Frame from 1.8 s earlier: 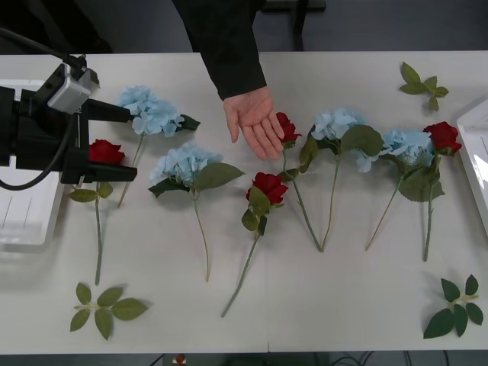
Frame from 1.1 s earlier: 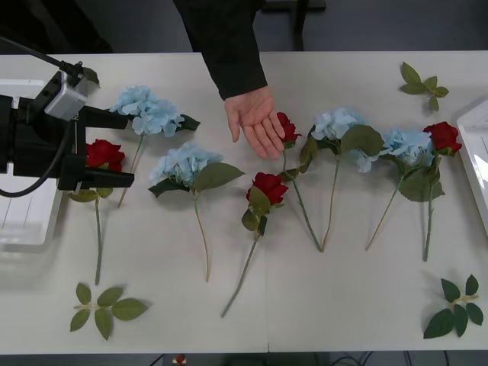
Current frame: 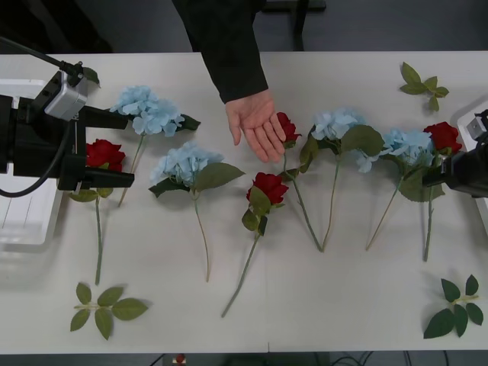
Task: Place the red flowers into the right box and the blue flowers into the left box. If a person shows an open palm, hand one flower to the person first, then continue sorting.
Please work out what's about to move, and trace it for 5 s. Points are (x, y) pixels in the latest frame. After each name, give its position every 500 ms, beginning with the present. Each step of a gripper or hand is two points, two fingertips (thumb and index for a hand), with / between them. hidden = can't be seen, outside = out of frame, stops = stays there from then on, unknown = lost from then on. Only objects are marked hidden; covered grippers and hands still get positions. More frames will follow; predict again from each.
red rose: (438, 183) (438, 183) (438, 183) (438, 183) (437, 183) (445, 174) (461, 136) (439, 87) (393, 42) (363, 13) (358, 12)
human hand: (236, 145)/(266, 162) (234, 146)/(263, 162) (233, 146)/(262, 162) (231, 146)/(260, 162) (230, 146)/(259, 163) (230, 146)/(258, 163) (229, 146)/(258, 162) (253, 119)/(277, 142) (296, 74)/(309, 109) (343, 37)/(350, 66) (359, 29)/(367, 45)
robot's right gripper: (427, 182)/(470, 192) (410, 187)/(450, 198) (412, 187)/(451, 197) (408, 188)/(447, 199) (420, 196)/(430, 199) (427, 199)/(428, 199) (481, 156)/(481, 156) (427, 102)/(428, 102) (375, 4)/(375, 4) outside outside

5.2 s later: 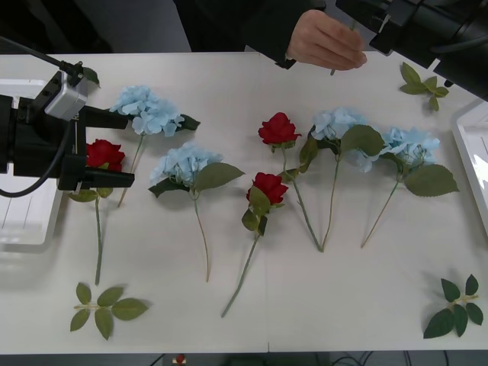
red rose: (98, 203) (98, 203) (98, 203) (98, 203) (98, 203) (98, 203) (98, 203) (98, 203) (95, 190) (90, 169) (117, 133)
human hand: (356, 30)/(364, 47) (339, 0)/(347, 9) outside outside outside outside outside outside outside outside outside
robot's left gripper: (131, 177)/(125, 126) (131, 177)/(125, 126) (129, 166)/(114, 127) (112, 165)/(75, 157) (65, 201)/(20, 203) (82, 178)/(38, 175) (115, 184)/(74, 179) (115, 191)/(79, 186) (105, 193)/(94, 191) (100, 180)/(99, 180) (110, 113)/(109, 113)
robot's right gripper: outside outside (409, 94)/(431, 61) (427, 158)/(458, 148) (411, 180)/(455, 191) (392, 187)/(434, 202) (380, 197)/(420, 213) (368, 196)/(408, 207) (363, 199)/(399, 208) (379, 202)/(381, 202) (375, 195)/(392, 200)

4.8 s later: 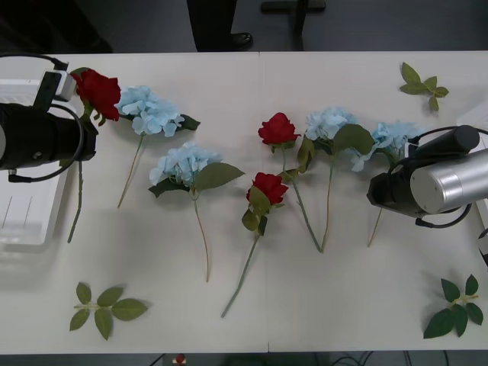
red rose: (88, 146) (161, 113) (241, 84) (292, 83) (299, 84) (299, 85) (298, 86) (311, 87) (380, 90) (447, 89) (485, 86)
robot's left gripper: (91, 138)/(91, 138) (145, 79)/(145, 78) (258, 75)/(258, 75) (314, 67)/(313, 67) (314, 67)/(313, 67) (314, 67)/(313, 67) (314, 67)/(313, 67) (317, 73)/(292, 70) (208, 127)/(188, 110) (119, 160)/(82, 145) (125, 159)/(88, 148)
robot's right gripper: (381, 199)/(384, 200) (378, 186)/(416, 197) (406, 167)/(440, 159) (406, 140)/(414, 127) (352, 169)/(353, 151) (304, 169)/(310, 152) (306, 161)/(306, 159) (306, 160)/(306, 160) (360, 152)/(360, 152) (480, 162)/(481, 162) outside

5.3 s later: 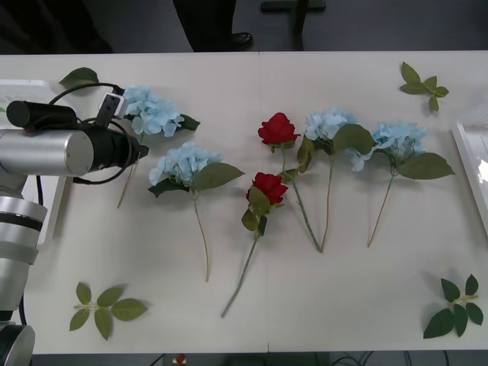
blue hydrangea: (147, 137) (147, 137) (147, 137) (148, 137) (139, 132) (80, 101) (53, 113) (33, 136) (13, 159) (9, 163) (9, 163)
blue hydrangea: (403, 174) (403, 174) (403, 174) (403, 174) (403, 174) (403, 174) (402, 174) (401, 174) (400, 174) (403, 167) (411, 151)
robot's left gripper: (146, 149)/(110, 137) (155, 150)/(120, 136) (160, 148)/(132, 137) (151, 147)/(136, 142) (143, 147)/(143, 147) (81, 112)/(80, 112) outside outside outside outside (43, 114)/(1, 110)
robot's right gripper: outside outside outside outside (413, 176)/(455, 184) (375, 185)/(414, 193) (369, 191)/(408, 197) (370, 196)/(409, 201) (366, 199)/(391, 203) (374, 201)/(375, 201) (411, 183)/(411, 183)

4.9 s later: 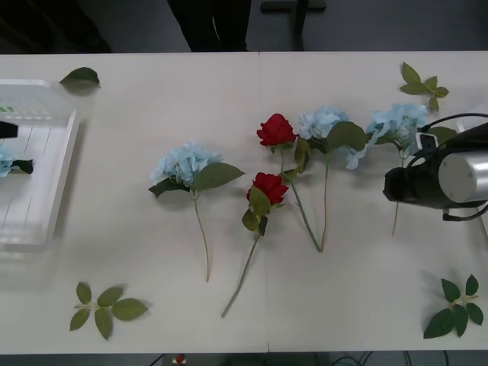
blue hydrangea: (406, 159) (419, 117) (393, 72) (394, 51) (380, 38) (353, 18) (347, 15) (346, 15) (345, 15) hidden hidden
human hand: outside outside outside (298, 52)/(277, 84) (293, 116)/(272, 150) (293, 118)/(270, 151) (301, 77)/(345, 84) (320, 64)/(336, 74) (323, 61)/(333, 74) outside outside
robot's left gripper: (15, 128)/outside (147, 126)/(110, 119) (196, 137)/(176, 120) (232, 197)/(219, 159) (251, 194)/(234, 156) (251, 194)/(234, 156) (251, 194)/(234, 156) (251, 194)/(234, 156) (251, 194)/(234, 156) (251, 193)/(234, 156) (229, 201)/(210, 175)
robot's right gripper: (397, 190)/(397, 190) (409, 157)/(409, 157) (366, 126)/(366, 126) (355, 90)/(355, 90) (371, 47)/(371, 47) (342, 11)/(342, 11) (335, 13)/(335, 13) (335, 13)/(335, 13) (319, 21)/outside (346, 46)/(375, 11) (374, 123)/(395, 98)

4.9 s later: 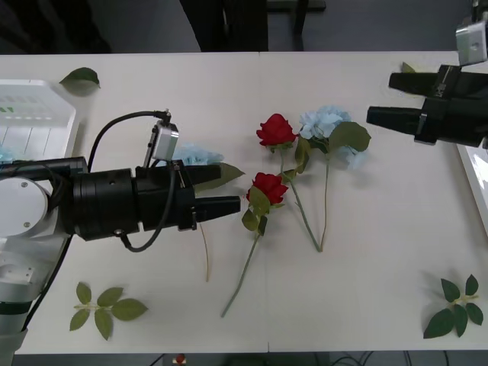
blue hydrangea: (195, 200) (195, 200) (195, 200) (195, 199) (194, 199) (143, 173) (58, 129) (4, 109) (4, 124) (8, 137) (8, 134)
blue hydrangea: (332, 165) (332, 165) (332, 165) (332, 165) (333, 165) (335, 165) (339, 165) (355, 156) (359, 107) (356, 69) (337, 57)
robot's left gripper: (238, 201)/(221, 173) (207, 197)/(173, 189) (208, 185)/(168, 189) (203, 192)/(163, 193) (204, 199)/(184, 198) (185, 196)/(185, 196) (66, 138)/(66, 138) outside outside outside (20, 133)/outside
robot's right gripper: (369, 109)/(389, 79) (380, 160)/(414, 158) (354, 180)/(395, 185) (330, 177)/(373, 182) (320, 183)/(360, 186) (316, 187)/(352, 191) (330, 190)/(332, 190) (347, 179)/(348, 179) (360, 136)/(360, 136) (347, 100)/(347, 100) (324, 77)/(324, 77)

